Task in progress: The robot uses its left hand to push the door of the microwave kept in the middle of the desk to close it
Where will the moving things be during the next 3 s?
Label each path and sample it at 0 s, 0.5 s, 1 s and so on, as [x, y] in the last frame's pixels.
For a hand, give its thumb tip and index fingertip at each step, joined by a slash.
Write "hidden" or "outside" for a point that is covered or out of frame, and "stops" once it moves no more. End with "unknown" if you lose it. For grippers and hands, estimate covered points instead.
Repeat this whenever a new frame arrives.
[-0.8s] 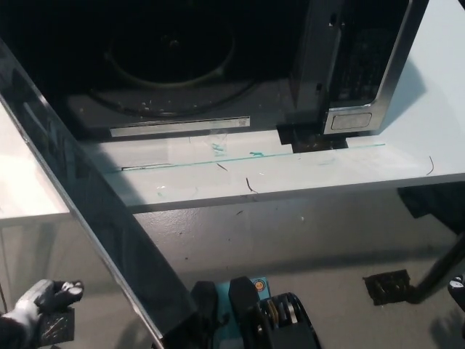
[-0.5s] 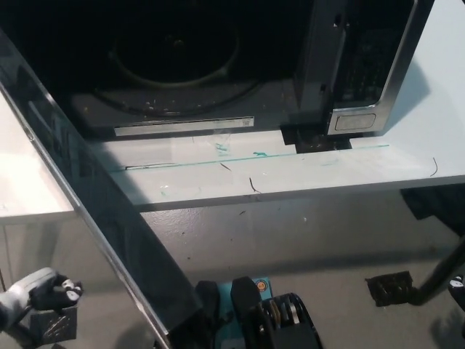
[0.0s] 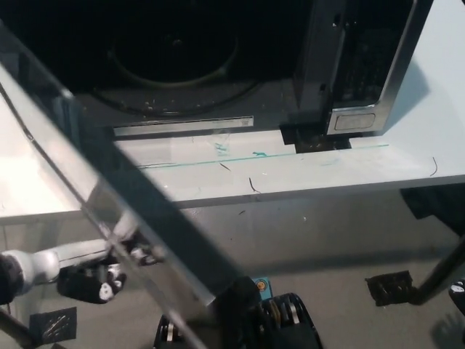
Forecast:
black and steel microwave door: [121, 198] [160, 156] [185, 120] [175, 86] [170, 71] [160, 71] [168, 72]
left robot hand: [123, 276]/[116, 268] [144, 254]/[135, 246] [155, 192]/[148, 181] [163, 117]/[157, 106] [177, 91]/[171, 81] [150, 102]/[144, 89] [147, 188]/[137, 193]
right robot hand: [452, 286]/[463, 281] [451, 291]/[463, 280] [451, 299]/[461, 286] [450, 306]/[458, 293] [448, 311]/[458, 299] [448, 311]/[456, 300] [446, 310]/[452, 300]

